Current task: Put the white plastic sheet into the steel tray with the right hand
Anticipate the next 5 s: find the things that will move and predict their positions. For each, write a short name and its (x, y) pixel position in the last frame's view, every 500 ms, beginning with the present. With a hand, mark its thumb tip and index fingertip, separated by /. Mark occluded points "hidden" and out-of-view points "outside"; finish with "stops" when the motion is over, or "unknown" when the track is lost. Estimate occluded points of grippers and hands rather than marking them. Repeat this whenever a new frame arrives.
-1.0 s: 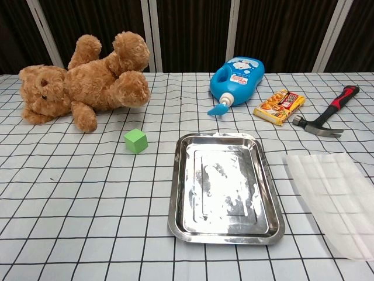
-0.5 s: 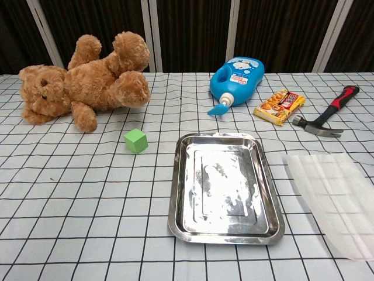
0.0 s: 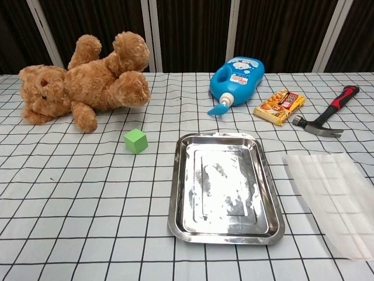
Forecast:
white plastic sheet: (342, 204) (342, 204) (342, 204) (342, 204) (341, 203) (334, 196) (327, 184) (283, 146) (243, 175) (236, 191) (213, 195)
right robot hand: outside outside outside outside (373, 244)/(373, 235) (366, 234)/(367, 228) (360, 198)/(362, 193) (295, 125)/(296, 118) (265, 162)/(267, 154) (275, 198)/(275, 193) (253, 203)/(253, 199)

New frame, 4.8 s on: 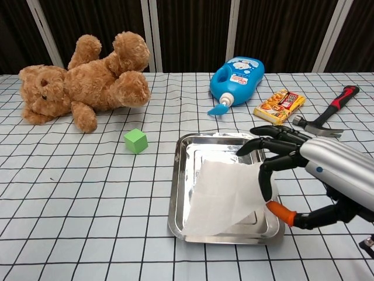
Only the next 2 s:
white plastic sheet: (227, 196) (193, 193) (217, 187) (224, 187) (225, 187)
right robot hand: (267, 204)/(268, 200) (231, 201)/(231, 197) (253, 200)/(253, 196) (261, 202)/(251, 192) (265, 200)/(238, 159)

